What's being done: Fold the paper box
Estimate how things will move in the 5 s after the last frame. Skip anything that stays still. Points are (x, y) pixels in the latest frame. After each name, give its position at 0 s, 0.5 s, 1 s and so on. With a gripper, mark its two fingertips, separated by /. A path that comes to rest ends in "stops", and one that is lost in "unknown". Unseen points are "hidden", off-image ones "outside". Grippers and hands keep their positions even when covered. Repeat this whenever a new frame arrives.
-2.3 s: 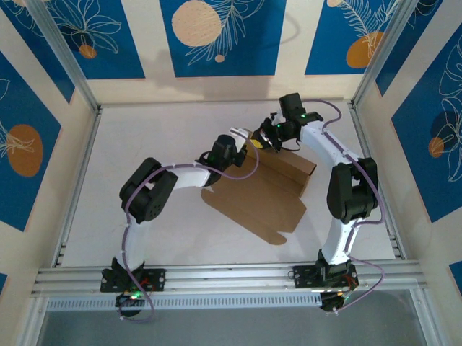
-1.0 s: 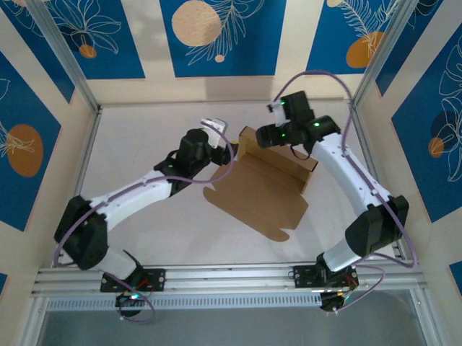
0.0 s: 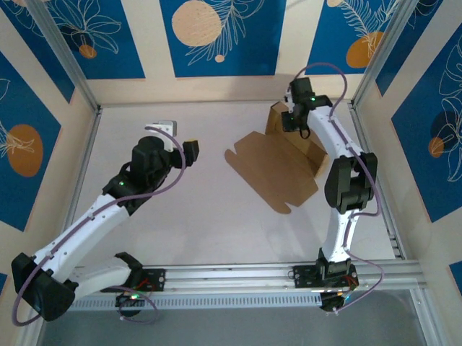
brown cardboard box: (280, 157) (272, 155) (265, 156) (257, 154) (259, 145) (263, 143) (261, 145) (258, 145) (253, 144) stops
robot's left gripper: (170, 138)/(193, 140) (171, 142)/(197, 143) (169, 145)/(195, 146) (137, 143)/(167, 138) (137, 144)/(167, 139) stops
robot's right gripper: (286, 127)/(295, 125) (267, 120)/(289, 119) (276, 136)/(299, 137) (265, 147)/(285, 147) (280, 153)/(291, 163) (263, 173)/(279, 189) (273, 175)/(280, 182) (241, 182)/(250, 189) (244, 164)/(260, 161) (263, 151)/(279, 144) (275, 151)/(289, 146)

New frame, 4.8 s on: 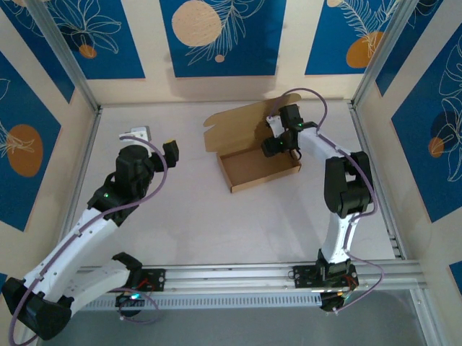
brown cardboard box: (253, 144) (253, 144) (253, 144) (250, 141) (248, 141) (246, 148) (248, 148) (248, 149) (248, 149) (244, 152) (242, 153)
robot's left gripper: (139, 145)/(169, 141) (142, 145)/(171, 142) (142, 145)/(172, 142) (143, 145)/(173, 141) (143, 145)/(173, 141) (157, 150)/(183, 149) (185, 167)/(207, 169) (205, 162)/(218, 163) (206, 168)/(214, 169) (203, 165)/(205, 166) (197, 170)/(206, 173)
robot's right gripper: (266, 150)/(281, 143) (284, 151)/(298, 148) (288, 153)/(293, 152) (287, 151)/(288, 150) (285, 151)/(286, 151) (280, 162)/(288, 160) (278, 165)/(292, 166) (283, 159)/(297, 161) (284, 160)/(297, 162) (282, 162)/(295, 163) (275, 158)/(289, 159)

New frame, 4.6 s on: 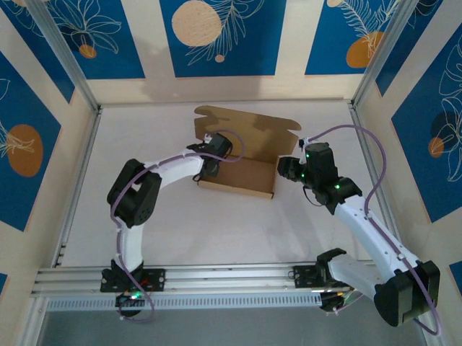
brown cardboard box: (243, 152) (242, 153) (241, 154) (241, 154) (239, 152) (238, 149) (241, 150) (240, 153) (242, 159) (243, 163) (243, 166)
robot's left gripper: (202, 165)/(204, 165) (193, 172)/(208, 176) (178, 140)/(201, 145) (181, 127)/(202, 135) (188, 118)/(202, 127) (198, 125)/(198, 125) (204, 132)/(204, 132) (202, 135)/(202, 135) (204, 142)/(205, 142) (205, 145)/(205, 145) (205, 148)/(205, 148)
robot's right gripper: (282, 162)/(295, 163) (271, 151)/(286, 151) (279, 142)/(300, 134) (282, 142)/(303, 133) (274, 142)/(288, 134) (278, 135)/(284, 132) (274, 134)/(281, 133) (276, 140)/(279, 140) (279, 147)/(280, 147) (279, 150)/(279, 151) (279, 155)/(280, 155)

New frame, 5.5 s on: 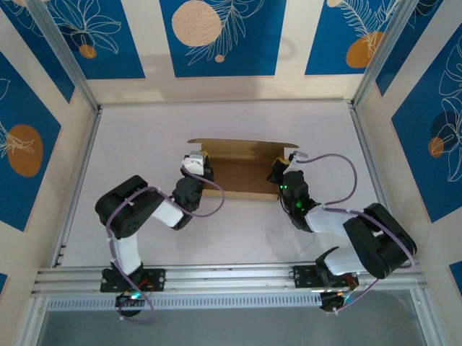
brown cardboard box: (243, 169) (248, 160) (250, 164) (250, 173) (248, 183) (253, 179) (254, 170) (254, 156) stops
robot's left gripper: (205, 152)/(205, 152) (212, 146)/(212, 146) (214, 146)/(214, 146) (217, 146)/(217, 146) (221, 147)/(221, 147) (224, 148)/(224, 148) (217, 145)/(217, 145) (214, 145)/(214, 145) (217, 145)/(217, 145) stops
robot's right gripper: (279, 159)/(280, 159) (279, 154)/(282, 154) (268, 158)/(286, 159) (267, 173)/(283, 172) (263, 190)/(274, 189) (275, 181)/(293, 186) (275, 165)/(293, 169) (272, 142)/(283, 156) (275, 112)/(302, 117) (288, 121)/(312, 123) (291, 123)/(302, 139)

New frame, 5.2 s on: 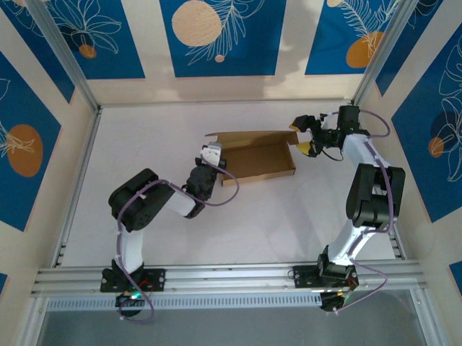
brown cardboard box: (256, 156) (255, 157) (251, 156) (249, 155) (244, 160) (244, 164) (245, 164) (245, 165) (243, 166) stops
robot's left gripper: (218, 143)/(218, 143) (217, 144)/(217, 144) (214, 142)/(214, 142) (212, 137)/(212, 137) (209, 144)/(220, 147) (211, 155)/(226, 163) (210, 163)/(226, 176) (185, 126)/(194, 126) (199, 150)/(206, 143) (204, 151)/(209, 142) (197, 162)/(205, 150)
robot's right gripper: (288, 127)/(295, 144) (284, 132)/(289, 145) (281, 129)/(288, 144) (279, 130)/(286, 145) (278, 143)/(284, 155) (280, 140)/(287, 152) (281, 137)/(288, 150) (279, 138)/(287, 150) (277, 141)/(287, 151) (273, 142)/(282, 153) (272, 143)/(282, 153)

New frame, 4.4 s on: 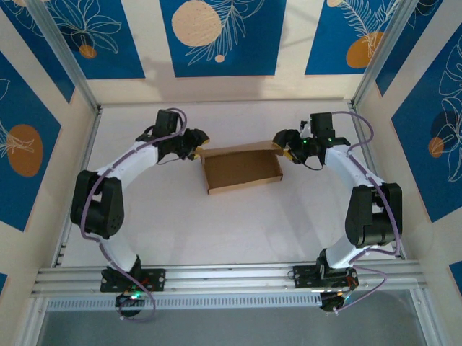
brown cardboard box: (240, 167) (240, 167) (240, 167) (241, 166) (239, 167) (235, 171) (232, 175) (232, 175) (230, 176) stops
robot's left gripper: (204, 150)/(209, 141) (199, 160)/(207, 147) (201, 159)/(208, 146) (207, 161)/(210, 151) (198, 161)/(203, 151) (184, 167)/(194, 159) (182, 178)/(194, 171) (185, 176)/(195, 172) (189, 171)/(193, 169) stops
robot's right gripper: (273, 142)/(283, 152) (272, 143)/(282, 153) (270, 143)/(280, 153) (271, 144)/(280, 154) (272, 149)/(282, 157) (264, 166)/(279, 173) (264, 166)/(287, 173) (262, 169)/(276, 175) (264, 165)/(281, 172) (257, 165)/(272, 176) (254, 167)/(269, 178)

